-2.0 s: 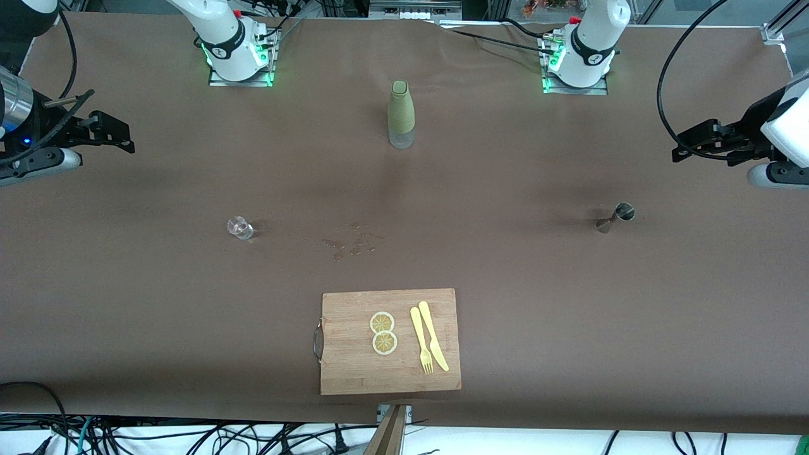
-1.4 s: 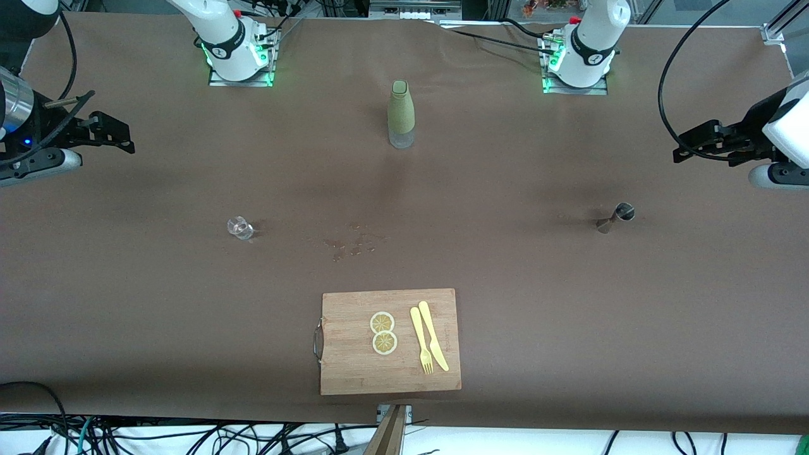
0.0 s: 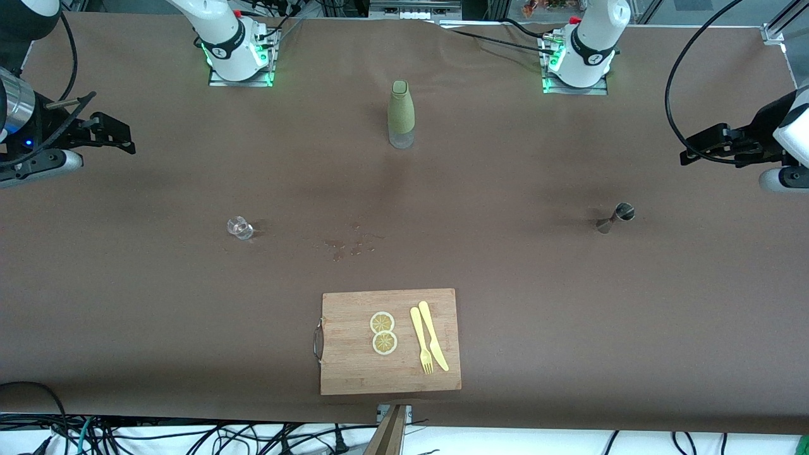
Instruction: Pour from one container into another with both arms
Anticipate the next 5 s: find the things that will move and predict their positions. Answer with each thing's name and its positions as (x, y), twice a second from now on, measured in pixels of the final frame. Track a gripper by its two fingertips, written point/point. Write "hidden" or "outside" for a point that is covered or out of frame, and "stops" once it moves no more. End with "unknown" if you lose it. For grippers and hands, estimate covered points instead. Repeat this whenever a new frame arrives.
robot's left gripper: (684, 161)/(734, 163) (684, 161)/(734, 163) (684, 161)/(734, 163) (684, 161)/(734, 163) (686, 163)/(736, 165) (704, 167)/(754, 167) (723, 173)/(770, 184) (722, 166)/(752, 195) (712, 160)/(721, 199) (687, 168)/(685, 206) (651, 176)/(652, 210)

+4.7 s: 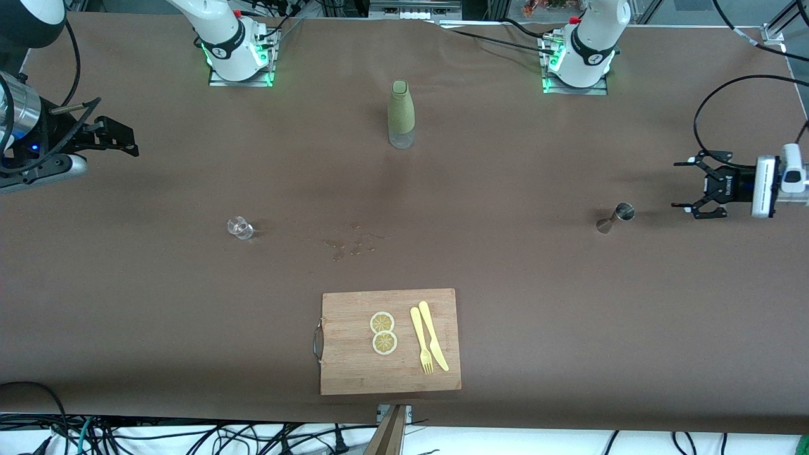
robot's left gripper: (674, 168)/(671, 205) (647, 180)/(649, 213) (632, 192)/(640, 223) (617, 199)/(625, 230) (609, 202)/(616, 233) (605, 203)/(612, 234) (604, 207)/(610, 234) (605, 207)/(611, 234) (604, 213)/(607, 229) stops
robot's right gripper: (87, 164)/(134, 152) (87, 164)/(134, 152) (86, 164)/(134, 152) (86, 164)/(134, 152) (86, 164)/(134, 152) (86, 164)/(134, 152) (86, 164)/(134, 152) (86, 164)/(134, 152) (91, 164)/(138, 152) (116, 169)/(158, 150) (140, 196)/(169, 162)

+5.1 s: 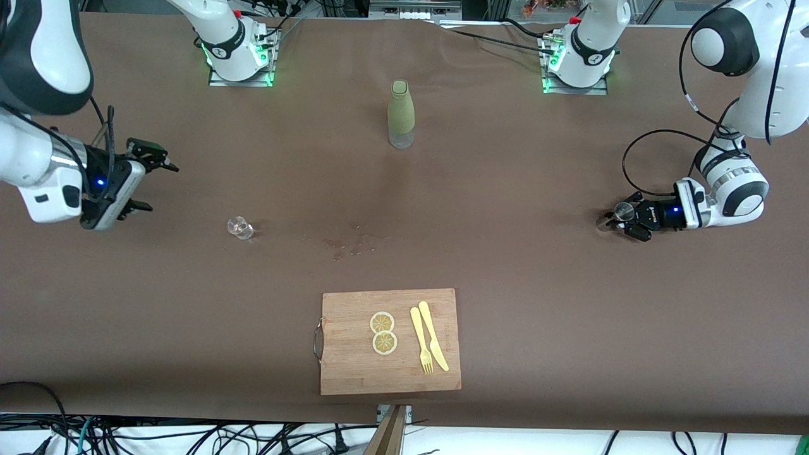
metal jigger: (616, 217) (593, 224) (571, 232) (545, 237) (490, 233) (436, 228) (392, 224) (376, 221) (368, 221) (363, 220) (358, 219)
robot's left gripper: (605, 218)/(607, 225) (604, 220)/(605, 228) (579, 223)/(579, 230) (534, 239)/(534, 247) (468, 242)/(469, 249) (414, 233)/(414, 241) (385, 222)/(386, 229) (371, 221)/(372, 229) (362, 222)/(363, 229) (359, 222)/(359, 230) (354, 220)/(354, 227)
robot's right gripper: (149, 206)/(174, 170) (181, 240)/(186, 202) (212, 244)/(210, 211) (226, 243)/(225, 211) (230, 245)/(229, 214) (239, 244)/(239, 213) (245, 244)/(245, 214) (248, 241)/(248, 217) (253, 236)/(253, 222) (256, 234)/(256, 224) (265, 234)/(265, 223)

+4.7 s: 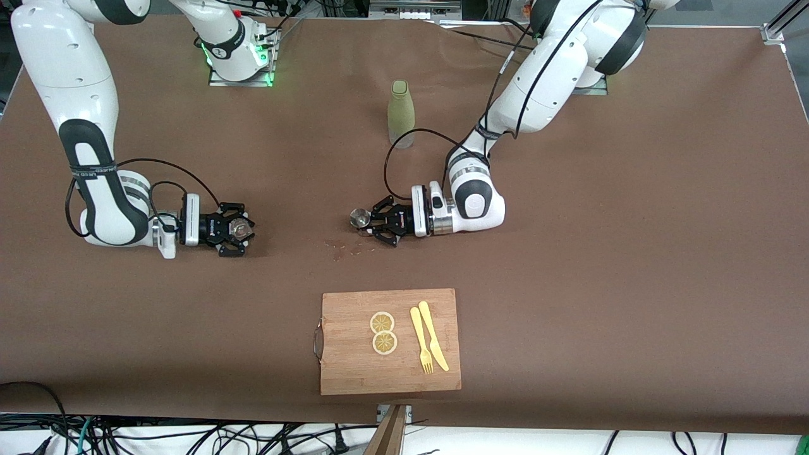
small clear glass: (240, 229) (259, 225) (289, 221) (308, 216) (320, 208) hidden hidden hidden hidden hidden (308, 201)
robot's right gripper: (260, 235)/(260, 224) (275, 231)/(275, 220) (307, 230)/(308, 218) (328, 226)/(329, 214) (331, 218)/(332, 206) (338, 207)/(341, 195) (344, 205)/(347, 193) (346, 202)/(350, 190) (346, 202)/(350, 190) (345, 203)/(349, 191) (326, 211)/(331, 198)

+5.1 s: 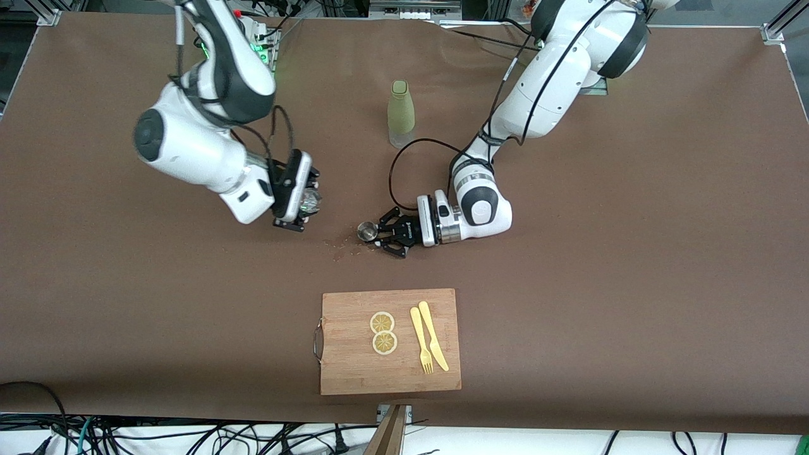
small clear glass: (308, 201) (247, 209) (230, 225) (238, 236) (245, 238) stops
metal jigger: (368, 234) (405, 228) (480, 218) (569, 210) (605, 203) (615, 209) stops
robot's left gripper: (364, 235)/(365, 242) (397, 229)/(397, 236) (473, 219)/(472, 226) (560, 208)/(559, 216) (596, 202)/(596, 209) (609, 208)/(609, 215) (607, 211)/(606, 218) (615, 207)/(614, 230) (647, 209)/(640, 242) (659, 213)/(657, 243) (653, 210)/(669, 235)
robot's right gripper: (318, 214)/(322, 200) (266, 223)/(268, 209) (249, 234)/(249, 222) (257, 244)/(256, 232) (264, 244)/(263, 233) (261, 252)/(260, 226) (242, 257)/(240, 228) (188, 257)/(185, 223) (141, 240)/(156, 201) (129, 197)/(165, 167) (117, 155)/(159, 133)

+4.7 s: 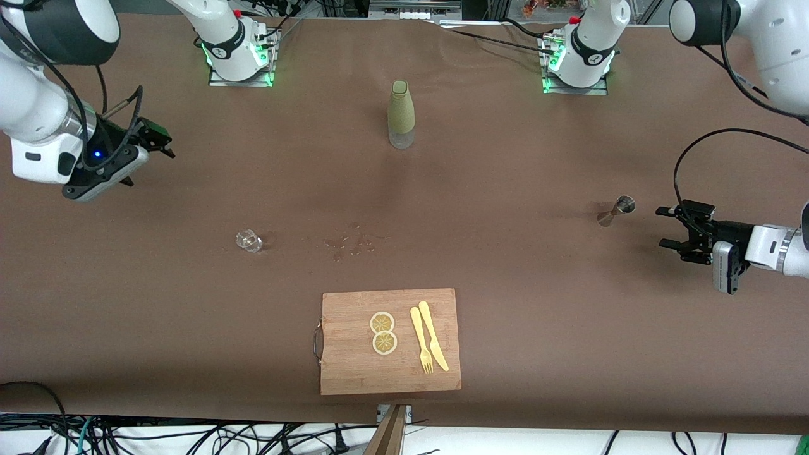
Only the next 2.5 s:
robot's left gripper: (657, 212)/(660, 241) (655, 213)/(677, 240) (676, 227)/(709, 259) (685, 212)/(728, 223) (667, 161)/(722, 167) (664, 142)/(718, 143)
robot's right gripper: (131, 181)/(169, 155) (105, 153)/(149, 132) (94, 157)/(140, 137) (84, 163)/(132, 148) (96, 159)/(145, 153) (96, 159)/(145, 152)

